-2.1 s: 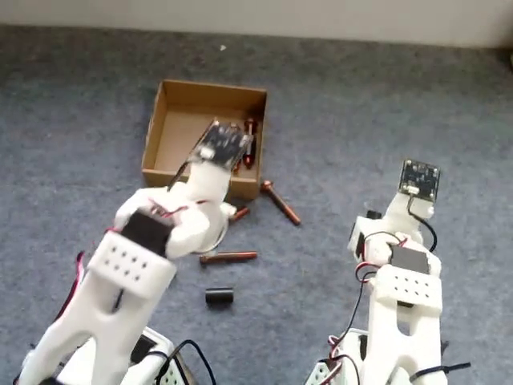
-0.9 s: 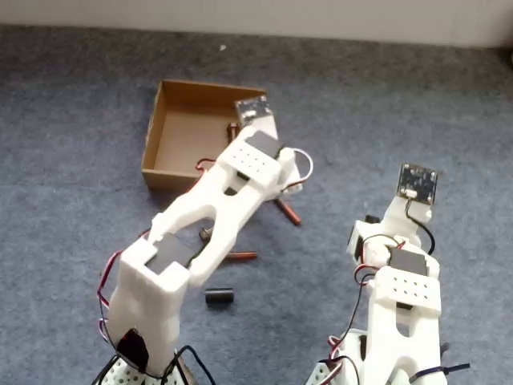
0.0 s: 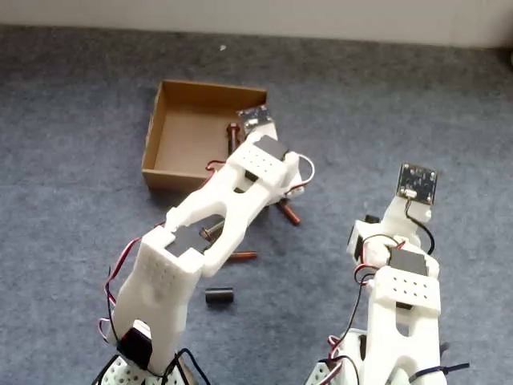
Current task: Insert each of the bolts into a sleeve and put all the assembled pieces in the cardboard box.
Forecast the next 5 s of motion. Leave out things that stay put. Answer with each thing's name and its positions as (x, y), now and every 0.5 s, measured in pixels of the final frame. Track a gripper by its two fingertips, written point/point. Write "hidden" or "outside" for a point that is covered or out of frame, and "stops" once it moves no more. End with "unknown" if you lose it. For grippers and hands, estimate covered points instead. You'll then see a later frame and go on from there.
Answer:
copper bolt: (281, 202) (285, 206) (290, 210) (260, 198) (230, 185) (200, 174) (191, 179) (197, 184) (213, 194) (221, 213) (240, 220)
black sleeve: (371, 225) (371, 225) (371, 225) (338, 219) (306, 213) (272, 208) (238, 222) (228, 226) (229, 227) (229, 231) (242, 224)
left gripper: (265, 198)/(282, 191) (273, 199)/(288, 194) (280, 201)/(293, 197) (250, 191)/(265, 187) (221, 182)/(236, 178) (191, 173)/(207, 169) (181, 171)/(197, 167) (187, 177)/(204, 172) (201, 187)/(219, 184) (210, 204)/(226, 202) (197, 220)/(226, 219)
right gripper: (362, 226)/(380, 229) (362, 226)/(380, 229) (362, 226)/(380, 229) (329, 222)/(347, 222) (296, 218)/(315, 215) (262, 215)/(281, 209) (228, 231)/(248, 218) (219, 236)/(238, 221) (220, 237)/(239, 220) (219, 241)/(237, 222) (231, 232)/(250, 216)

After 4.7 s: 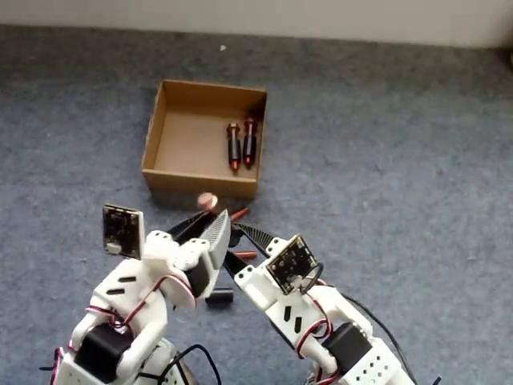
copper bolt: (222, 221) (252, 220) (269, 217) (252, 175) hidden hidden hidden hidden (253, 142) stops
black sleeve: (228, 233) (251, 219) (268, 216) (250, 173) hidden hidden hidden hidden (253, 145) stops
black sleeve: (219, 296) (219, 296) (219, 296) (219, 296) (219, 296) (219, 296) hidden hidden hidden hidden (278, 236)
left gripper: (212, 212)/(226, 210) (187, 226)/(225, 225) (115, 220)/(134, 219) (82, 213)/(92, 211) (79, 210)/(88, 207) (79, 209)/(89, 207) (77, 210)/(87, 207) (76, 210)/(85, 208) (74, 210)/(83, 208) (97, 205)/(107, 202) (127, 199)/(138, 195)
right gripper: (219, 243)/(236, 224) (240, 225)/(259, 211) (257, 221)/(277, 210) (240, 179)/(260, 170) (223, 149)/(246, 142) (220, 145)/(250, 140) (217, 187)/(243, 178) (214, 241)/(233, 225) (211, 294)/(223, 273) (237, 277)/(251, 261) (271, 242)/(288, 234)

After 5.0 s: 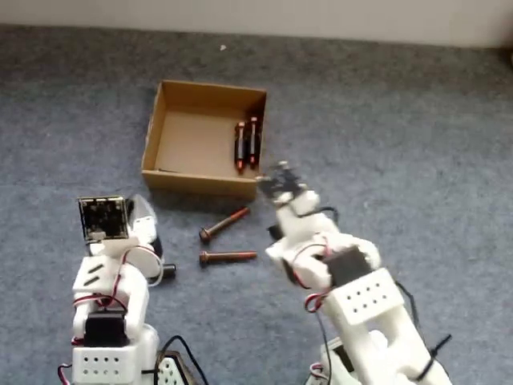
copper bolt: (228, 257) (228, 257) (228, 257) (228, 257) (224, 241) (220, 227) (224, 229) (225, 229) (214, 223) (204, 217) (196, 215)
copper bolt: (224, 224) (224, 224) (224, 224) (224, 224) (222, 220) (219, 213) (220, 213) (220, 213) (219, 209) (218, 204) (217, 201)
black sleeve: (278, 236) (305, 231) (322, 218) stops
left gripper: (127, 199)/(138, 195) (175, 215)/(185, 213) (196, 229)/(220, 217) (200, 253)/(224, 236) (199, 251)/(220, 231) (191, 236)/(208, 217) (197, 239)/(219, 219) (196, 242)/(216, 224) (186, 232)/(205, 215) (176, 222)/(194, 206) (171, 218)/(190, 202)
right gripper: (271, 242)/(288, 234) (297, 236)/(315, 232) (313, 224)/(332, 222) stops

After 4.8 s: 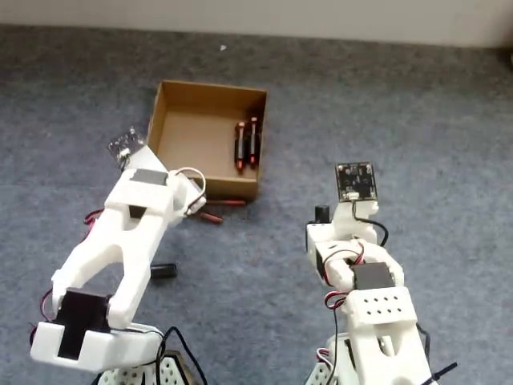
copper bolt: (197, 213) (195, 217) (192, 220) (192, 220) (194, 217) (192, 219) (183, 215) (171, 202) (167, 194) (181, 197) (199, 206)
black sleeve: (322, 218) (322, 218) (322, 218) (322, 218) (322, 218) (322, 218) (320, 219) (316, 221) (296, 225) (258, 237) (238, 244)
left gripper: (170, 217)/(188, 201) (173, 221)/(192, 204) (175, 225)/(195, 207) (168, 227)/(188, 207) (167, 217)/(186, 202) (169, 214)/(185, 203) (165, 207)/(179, 198) (156, 194)/(170, 188) (152, 185)/(168, 179) (163, 186)/(181, 180) (181, 194)/(200, 188)
right gripper: (313, 224)/(332, 222) (313, 224)/(332, 222) (313, 224)/(332, 222) (313, 224)/(332, 222) (313, 224)/(332, 222) (313, 224)/(332, 222) (310, 225)/(330, 223) (306, 227)/(326, 225) (286, 233)/(306, 228) (249, 247)/(268, 235) (229, 253)/(247, 238)

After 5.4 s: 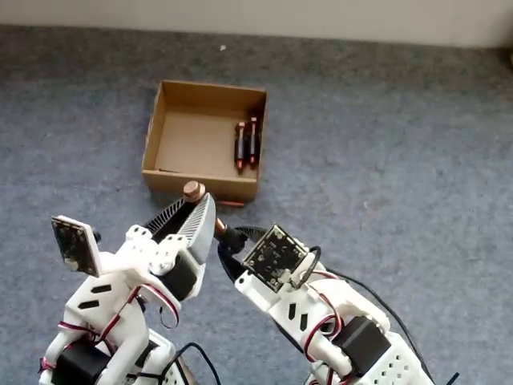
copper bolt: (208, 211) (220, 228) (246, 218) (243, 189) (224, 159) hidden hidden (227, 160) stops
black sleeve: (232, 239) (226, 234) (247, 218) (243, 187) (223, 156) hidden hidden (226, 158) stops
left gripper: (191, 197)/(209, 193) (203, 218)/(241, 218) (182, 209)/(223, 202) (143, 201)/(170, 193) (106, 199)/(113, 196) (105, 197)/(111, 195) (75, 206)/(82, 203) (26, 228)/(33, 224) (6, 239)/(12, 235) (3, 241)/(9, 237) (10, 238)/(16, 233)
right gripper: (221, 245)/(240, 229) (219, 243)/(236, 225) (236, 223)/(255, 209) (232, 192)/(251, 181) (216, 164)/(233, 154) (218, 163)/(239, 153) (212, 169)/(239, 157) (184, 218)/(208, 200) (165, 255)/(182, 236) (162, 269)/(172, 251) (171, 274)/(176, 258)

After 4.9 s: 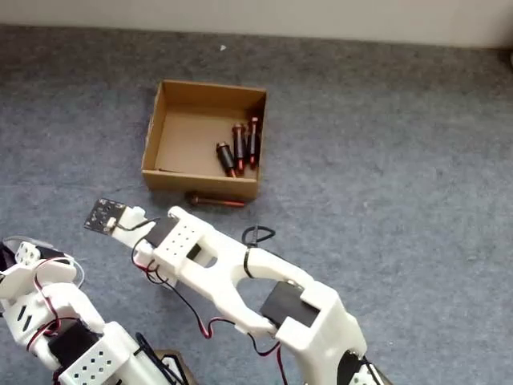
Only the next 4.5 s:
copper bolt: (216, 201) hidden (216, 201) (216, 201) (216, 201) (216, 201) (216, 201) (216, 201) (208, 207) (195, 216)
black sleeve: hidden hidden (285, 229) (294, 227) stops
left gripper: (1, 243)/(6, 238) (48, 216)/(55, 212) (103, 196)/(110, 194) (136, 191)/(149, 191) (166, 196)/(187, 193) (180, 211)/(205, 193) (190, 213)/(211, 194) (192, 212)/(210, 194) (187, 211)/(201, 196) (175, 211)/(187, 201)
right gripper: (160, 280)/(164, 263) (213, 252)/(224, 238) (267, 238)/(283, 229) (286, 233)/(304, 226) stops

